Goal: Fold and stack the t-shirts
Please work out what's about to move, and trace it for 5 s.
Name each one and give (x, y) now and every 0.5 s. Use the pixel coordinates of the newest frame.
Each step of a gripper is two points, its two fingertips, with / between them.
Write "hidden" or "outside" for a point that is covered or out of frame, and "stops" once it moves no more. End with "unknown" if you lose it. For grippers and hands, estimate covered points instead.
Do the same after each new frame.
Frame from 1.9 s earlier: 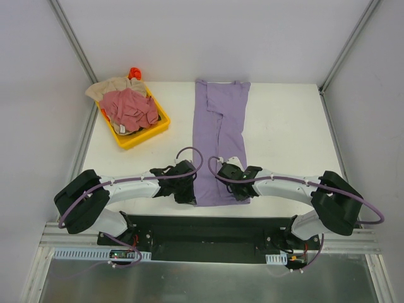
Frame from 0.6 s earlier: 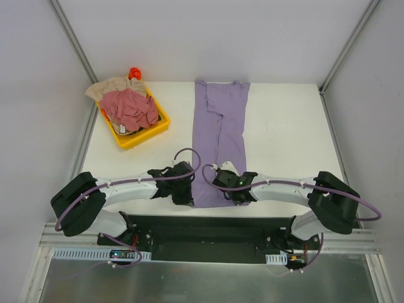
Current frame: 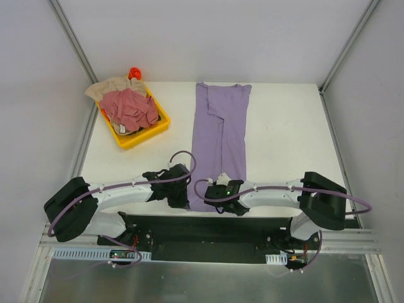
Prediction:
robot's right gripper: (247, 206)/(248, 205) (235, 208)/(245, 200) (225, 204)/(229, 200) (222, 204)/(227, 201) (227, 201)/(228, 201) (229, 202)/(229, 202) (222, 204)/(222, 204) (213, 206)/(219, 204) (217, 199)/(236, 194) (244, 206)/(259, 209) (243, 207)/(256, 209)

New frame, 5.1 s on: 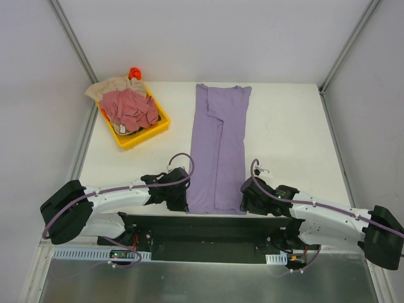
purple t-shirt: (219, 148) (219, 148) (217, 158) (218, 147) (218, 136) (218, 132) stops
robot's left gripper: (187, 210)/(187, 210) (187, 210)/(188, 210) (188, 218)/(189, 218) (194, 190)/(195, 190) (199, 148)/(200, 148) (196, 129)/(197, 129) (196, 130)/(197, 129) (187, 130)/(202, 128) (180, 149)/(198, 146) (183, 164)/(193, 161) (190, 167)/(192, 167)
robot's right gripper: (241, 207)/(252, 209) (242, 212)/(243, 212) (241, 220)/(241, 220) (241, 197)/(241, 197) (244, 155)/(244, 155) (240, 134)/(240, 134) (240, 134)/(240, 134) (234, 129)/(246, 133) (235, 147)/(252, 153) (236, 158)/(253, 167) (237, 161)/(249, 168)

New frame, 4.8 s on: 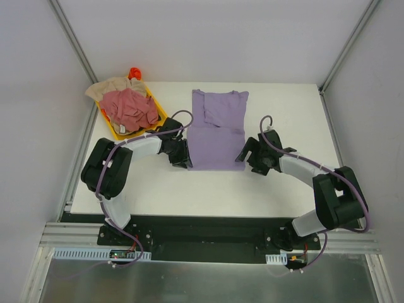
purple t-shirt: (218, 131) (218, 133) (218, 140) (217, 167) (217, 180) (218, 179) (219, 176) (220, 172) (218, 171) (218, 172) (218, 166)
robot's left gripper: (188, 166)/(192, 165) (191, 167)/(192, 167) (189, 170)/(190, 170) (179, 188)/(180, 188) (180, 178)/(180, 178) (188, 155)/(188, 155) (196, 142)/(196, 142) (198, 142)/(198, 142) (187, 141)/(206, 136) (200, 150)/(218, 146) (195, 150)/(213, 145)
robot's right gripper: (236, 160)/(252, 169) (239, 164)/(244, 168) (241, 173)/(241, 173) (239, 207)/(239, 207) (244, 206)/(244, 206) (249, 185)/(249, 185) (254, 168)/(254, 168) (253, 162)/(254, 162) (249, 151)/(265, 158) (232, 155)/(246, 161) (229, 140)/(243, 148)

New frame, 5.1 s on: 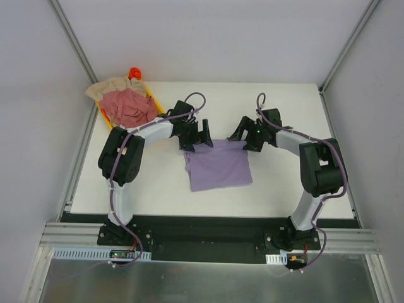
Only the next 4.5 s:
purple t-shirt: (218, 164) (218, 164) (217, 165) (187, 170) (151, 174) (130, 170) (123, 169) stops
robot's left gripper: (195, 149)/(213, 145) (182, 152)/(200, 148) (192, 157)/(193, 157) (154, 171)/(155, 171) (123, 165)/(123, 165) (103, 158)/(104, 158) (98, 155)/(99, 155) (84, 146)/(107, 146) (123, 136)/(141, 130) (143, 154)/(157, 146)
robot's right gripper: (230, 139)/(244, 147) (249, 147)/(266, 154) (260, 159)/(279, 166) (269, 165)/(289, 172) (274, 166)/(295, 173) (280, 167)/(301, 175) (281, 169)/(302, 176) (281, 169)/(303, 177) (280, 165)/(301, 175) (282, 163)/(302, 170)

